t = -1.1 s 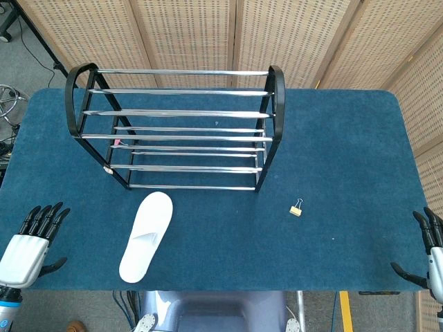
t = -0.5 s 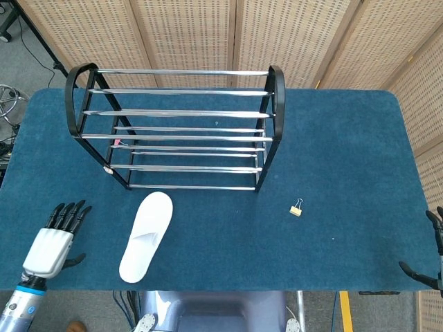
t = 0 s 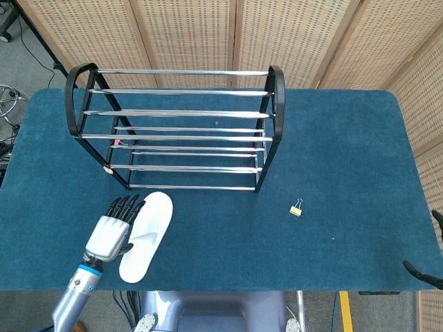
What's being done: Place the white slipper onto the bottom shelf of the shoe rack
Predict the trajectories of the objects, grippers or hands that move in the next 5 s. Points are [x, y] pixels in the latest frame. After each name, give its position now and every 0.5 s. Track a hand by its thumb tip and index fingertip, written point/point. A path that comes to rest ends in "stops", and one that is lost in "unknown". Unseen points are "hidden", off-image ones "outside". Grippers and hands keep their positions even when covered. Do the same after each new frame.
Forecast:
white slipper: [146, 237] [146, 237] [146, 236] [148, 234] [152, 222] [162, 209] [167, 196] [172, 188] [173, 179] [172, 172] [169, 168]
left robot hand: [133, 244]/[145, 201] [145, 236]/[158, 199] [146, 233]/[155, 214] [146, 229]/[150, 221] [149, 221]/[154, 211] [160, 207]/[165, 198] [163, 193]/[167, 184] [170, 182]/[172, 174] [170, 172]/[172, 164] [169, 164]/[170, 156] [166, 160]/[166, 153]

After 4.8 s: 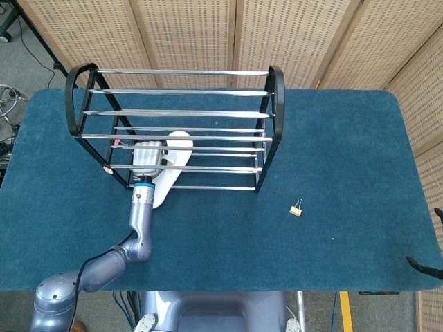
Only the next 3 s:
left robot hand: [167, 160]/[167, 154] [165, 159]/[165, 152] [170, 163]/[170, 145] [169, 170]/[170, 151] [170, 183]/[173, 163] [173, 197]/[179, 177] [171, 216]/[181, 198]

